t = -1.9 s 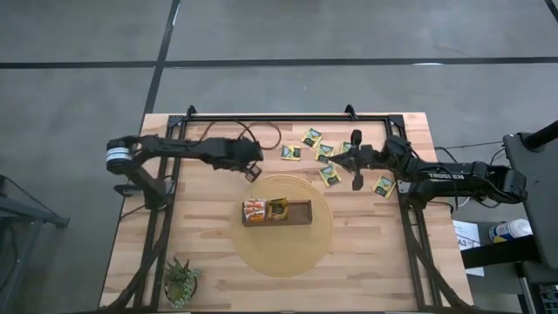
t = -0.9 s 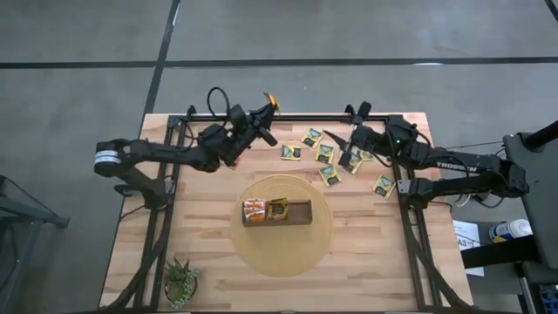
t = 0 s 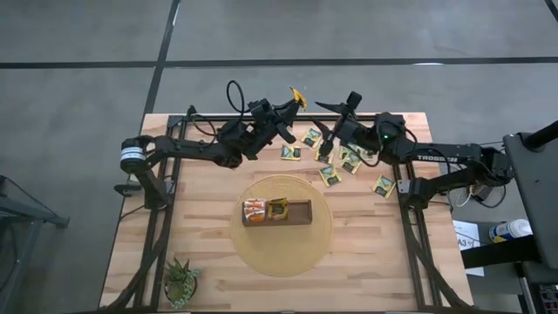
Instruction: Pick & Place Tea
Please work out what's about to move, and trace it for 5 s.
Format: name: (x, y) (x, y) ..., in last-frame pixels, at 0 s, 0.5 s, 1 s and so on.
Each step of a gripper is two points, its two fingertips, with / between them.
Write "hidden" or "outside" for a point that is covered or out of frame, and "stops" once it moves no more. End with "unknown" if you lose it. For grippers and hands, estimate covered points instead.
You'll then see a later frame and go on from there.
orange-yellow tea packet: (298, 97) (299, 97) (296, 97) (306, 99) (303, 140) (291, 194) (280, 209) stops
robot's left gripper: (298, 98)/(298, 98) (300, 98)/(300, 98) (302, 100)/(302, 100) (303, 105)/(307, 114) (281, 118)/(288, 130) (264, 135)/(272, 146) (255, 140)/(263, 149) stops
robot's right gripper: (309, 115)/(315, 103) (303, 107)/(308, 99) (305, 103)/(305, 103) (313, 101)/(313, 101) (313, 146)/(313, 146) (297, 190)/(297, 190) (287, 206)/(287, 206) (282, 207)/(282, 207) (282, 215)/(282, 215) (283, 215)/(283, 215) (287, 217)/(283, 207)

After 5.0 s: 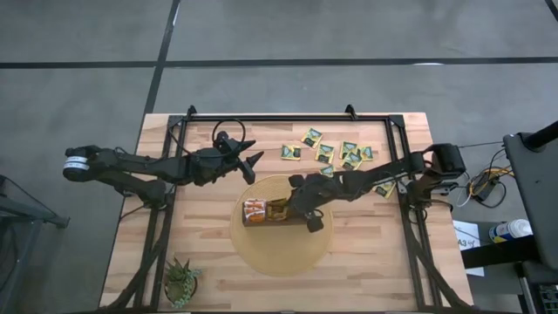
robot's right gripper: (287, 217)/(283, 207) (285, 217)/(284, 215) (279, 224)/(279, 224) (279, 212)/(279, 212) (280, 218)/(280, 218) (280, 204)/(280, 204) (281, 209)/(281, 209) (280, 208)/(280, 208) (282, 221)/(282, 221) stops

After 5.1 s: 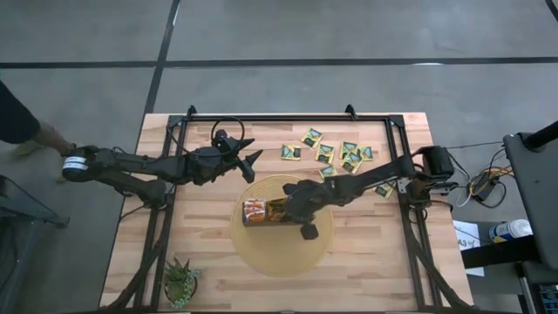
robot's left gripper: (254, 140)/(262, 150) (254, 140)/(262, 150) (254, 140)/(262, 150) (252, 143)/(260, 152) (234, 143)/(244, 150) (223, 150)/(233, 153) (214, 146)/(224, 147) (220, 152)/(230, 154) (221, 154)/(229, 156) (230, 153)/(230, 153) (239, 143)/(239, 143)
robot's right gripper: (281, 222)/(281, 222) (276, 217)/(276, 217) (279, 223)/(279, 223) (278, 219)/(278, 219) (287, 201)/(287, 201) (300, 172)/(300, 172) (310, 166)/(310, 166) stops

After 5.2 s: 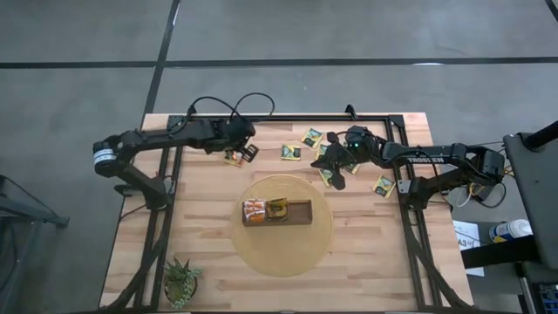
orange-yellow tea packet: (233, 159) (233, 159) (233, 160) (233, 160) (234, 160) (234, 160) (233, 159) (232, 158) (239, 157) hidden (273, 187)
robot's left gripper: (242, 140)/(242, 140) (241, 140)/(241, 140) (240, 141)/(240, 141) (238, 140)/(243, 145) (222, 144)/(232, 150) (223, 150)/(233, 153) (224, 152)/(234, 155) (232, 153)/(233, 154) (237, 152)/(237, 152) (255, 147)/(255, 147) (272, 169)/(272, 169)
robot's right gripper: (311, 165)/(311, 165) (311, 166)/(311, 166) (311, 166)/(311, 166) (311, 166)/(311, 166) (312, 166)/(312, 166) (312, 166)/(312, 166) (312, 166)/(312, 166) (312, 166)/(312, 166) (312, 166)/(312, 166) (313, 159)/(313, 159) (332, 158)/(332, 158)

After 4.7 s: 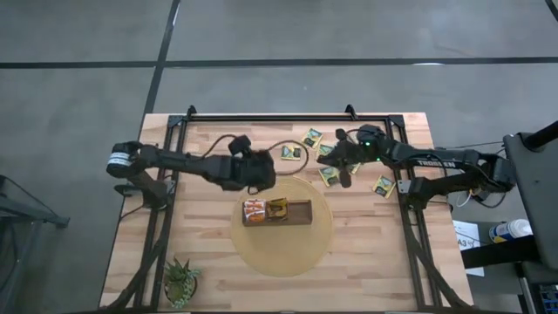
orange-yellow tea packet: hidden (273, 187) (284, 211) (286, 229) (280, 223) (279, 214) (280, 214) (281, 215) (290, 225) stops
robot's left gripper: (261, 154)/(261, 154) (277, 180)/(277, 180) (285, 206)/(285, 206) (288, 224)/(288, 224) (281, 211)/(281, 211) (279, 201)/(279, 201) (279, 203)/(280, 205) (280, 202)/(281, 211) (278, 203)/(279, 212) (284, 209)/(286, 220) (261, 204)/(266, 216)
robot's right gripper: (317, 161)/(317, 161) (341, 161)/(341, 161) (352, 164)/(352, 164) (350, 167)/(350, 167) (350, 167)/(350, 167) (350, 167)/(350, 167) (351, 164)/(351, 164) (351, 164)/(351, 164) (351, 164)/(351, 164) (351, 165)/(351, 165) (351, 176)/(351, 176)

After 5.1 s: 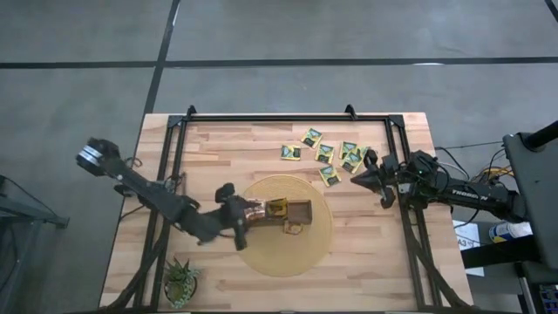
orange-yellow tea packet: (293, 228) (293, 228) (293, 228) (293, 228) (293, 227) (292, 226) (285, 215) (279, 212) (277, 212) stops
robot's left gripper: (261, 204)/(264, 216) (249, 189)/(251, 200) (247, 184)/(249, 195) (243, 178)/(246, 190) stops
robot's right gripper: (351, 180)/(351, 180) (342, 198)/(342, 197) (318, 218)/(318, 218) (301, 230)/(301, 221) (297, 230)/(298, 220) (299, 225)/(299, 224) (287, 216)/(287, 216) (285, 209)/(285, 209) (283, 221)/(283, 221) stops

